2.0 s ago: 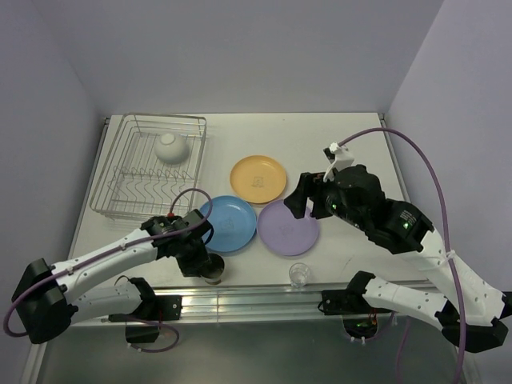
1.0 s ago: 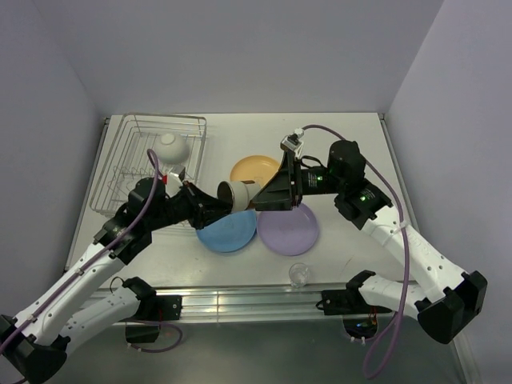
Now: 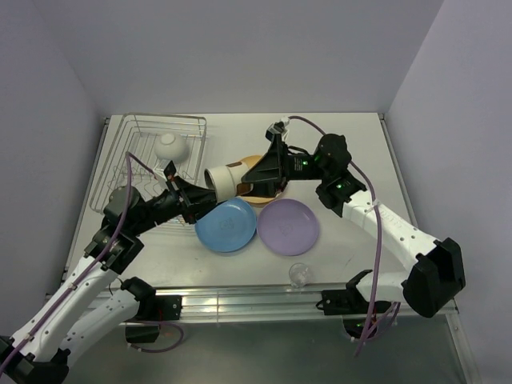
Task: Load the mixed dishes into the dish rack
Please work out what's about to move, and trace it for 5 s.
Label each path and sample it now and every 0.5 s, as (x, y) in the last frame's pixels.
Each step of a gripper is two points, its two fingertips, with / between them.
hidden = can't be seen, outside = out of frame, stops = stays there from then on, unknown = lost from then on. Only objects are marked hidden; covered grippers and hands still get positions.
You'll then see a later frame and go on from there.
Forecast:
white and brown cup: (228, 181) (220, 172) (197, 149) (185, 149) (182, 153) (187, 152) (187, 154) (180, 163) (183, 161) stops
robot's left gripper: (226, 195)/(226, 194) (227, 202)/(223, 188) (188, 230)/(187, 200) (180, 259)/(189, 231) (179, 261)/(192, 236) (180, 260)/(196, 236) (181, 259)/(195, 235) (180, 261)/(195, 237) (180, 263)/(195, 239) (179, 263)/(194, 238) (181, 247)/(199, 225)
robot's right gripper: (242, 178)/(240, 191) (235, 169)/(233, 180) (191, 106)/(203, 110) (177, 149)/(194, 143) (177, 145)/(194, 136) (181, 152)/(197, 142) (180, 153)/(196, 143) (171, 164)/(187, 152) (174, 162)/(191, 150) (174, 159)/(195, 146) (242, 141)/(271, 140)

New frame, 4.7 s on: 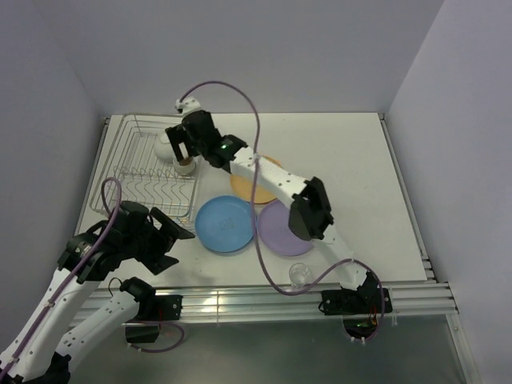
clear drinking glass: (299, 275) (299, 275) (299, 275) (299, 273) (286, 247) (256, 212) (244, 201) (243, 200) (203, 165) (168, 134) hidden
robot's left gripper: (177, 259)/(193, 235) (183, 241)/(201, 221) (193, 233)/(211, 215) (193, 234)/(211, 215) (215, 227)/(231, 208) (241, 207)/(243, 193) (246, 205)/(242, 195) (243, 205)/(241, 198) (221, 176)/(225, 169) (148, 143)/(158, 130) (119, 131)/(130, 122)
robot's right gripper: (178, 147)/(202, 136) (286, 200)/(314, 200) (306, 261)/(325, 264) (305, 273)/(312, 275) (302, 256)/(302, 256) (261, 212)/(261, 212) (253, 204)/(253, 204) (253, 204)/(253, 204) (260, 189)/(267, 205) (283, 213)/(302, 219) (285, 212)/(309, 213)

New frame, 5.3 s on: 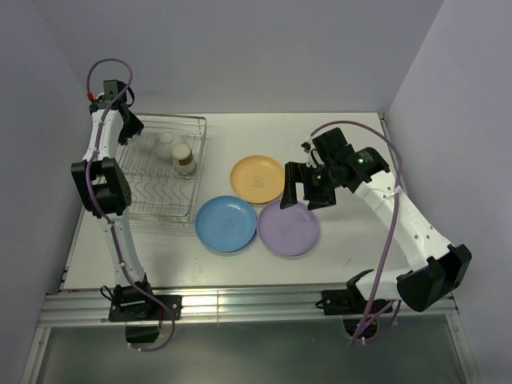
blue plate: (226, 224) (226, 224) (226, 224) (226, 224) (224, 224) (224, 220) (233, 213) (213, 204) (153, 165) (102, 168) (105, 163)
robot's left gripper: (127, 143)/(138, 135) (133, 147)/(144, 138) (127, 148)/(145, 130) (155, 159)/(177, 139) (148, 210)/(169, 190) (161, 214)/(183, 196) (187, 217)/(207, 203) (192, 203)/(194, 202) (123, 163)/(126, 162) (60, 161)/(64, 159) (80, 153)/(83, 153)
robot's right gripper: (282, 207)/(308, 208) (280, 207)/(305, 209) (262, 220)/(287, 220) (238, 213)/(259, 208) (244, 215)/(250, 213) (252, 205)/(252, 205) (265, 203)/(265, 203) (247, 207)/(273, 202) (263, 217)/(289, 211) (268, 224)/(294, 217) (273, 223)/(299, 215)

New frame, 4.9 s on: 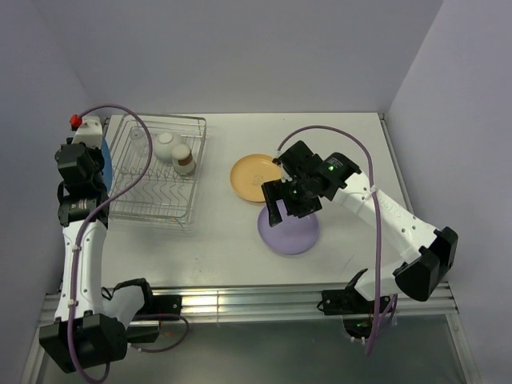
blue plate: (102, 162) (114, 164) (122, 164) (130, 171) (132, 175) stops
purple plate: (289, 226) (289, 226) (289, 226) (289, 226) (289, 226) (289, 226) (287, 226) (283, 218) (277, 197) (254, 190) (198, 171)
robot's left gripper: (75, 154)/(79, 154) (90, 154)/(93, 154) (95, 156)/(99, 156) (108, 160)/(111, 161) (98, 163)/(130, 163) (95, 134)/(118, 119) (183, 179)/(200, 169) (186, 181)/(204, 173) (218, 194)/(235, 191) (244, 205)/(253, 205) (205, 167)/(210, 167)
robot's right gripper: (272, 224)/(298, 216) (277, 222)/(303, 215) (277, 221)/(303, 215) (278, 222)/(304, 218) (281, 222)/(307, 222) (302, 242)/(327, 253) (299, 238)/(319, 247) (314, 235)/(314, 235) (305, 209)/(305, 209) (296, 205)/(296, 205) (291, 202)/(314, 211)

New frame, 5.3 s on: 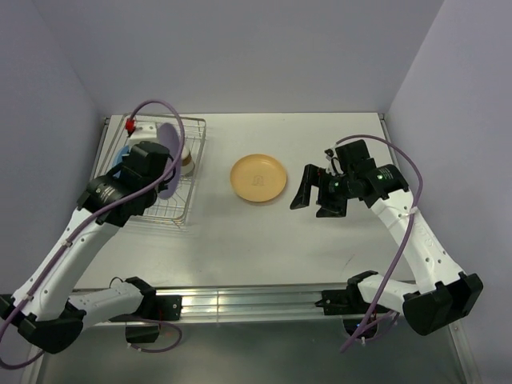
purple plate: (167, 161) (130, 170) (123, 170) (128, 172) (134, 175) (142, 176) (146, 178) stops
orange plate: (258, 178) (258, 178) (258, 178) (258, 178) (258, 178) (258, 178) (258, 178) (258, 178) (253, 175) (250, 191) (264, 225)
robot's left gripper: (148, 174)/(154, 174) (108, 183)/(114, 183) (105, 183)/(111, 182) (110, 184)/(116, 183) (116, 188)/(121, 186) (125, 188)/(130, 187) (118, 185)/(147, 180) (123, 168)/(152, 157) (196, 200)/(220, 198) (184, 224)/(202, 227) (194, 239)/(208, 243)
robot's right gripper: (292, 207)/(316, 214) (292, 212)/(316, 219) (292, 215)/(318, 221) (291, 217)/(316, 224) (291, 220)/(316, 227) (291, 220)/(315, 227) (287, 220)/(312, 226) (271, 204)/(294, 212) (261, 172)/(278, 181) (272, 191)/(272, 191) (291, 236)/(291, 236)

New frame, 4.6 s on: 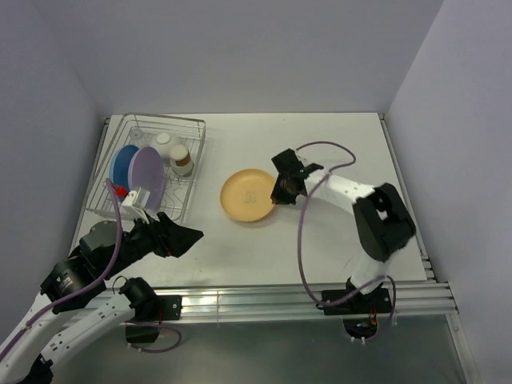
orange plate: (250, 195) (268, 232) (273, 245) (264, 250) (257, 249) (237, 238) (216, 211) (203, 184) (164, 164) (153, 167) (155, 173)
robot's left gripper: (185, 228)/(202, 231) (198, 242)/(209, 246) (208, 245)/(219, 249) (218, 242)/(231, 247) (234, 244)/(235, 244) (207, 231)/(208, 231) (186, 210)/(187, 210) (174, 184)/(175, 184) (132, 164)/(133, 164) (123, 169)/(124, 169) (126, 174)/(127, 174)
robot's right gripper: (275, 201)/(275, 201) (296, 240)/(296, 240) (301, 251)/(301, 251) (291, 253)/(291, 253) (287, 252)/(288, 252) (281, 246)/(297, 250) (287, 253)/(304, 258) (289, 255)/(306, 261) stops

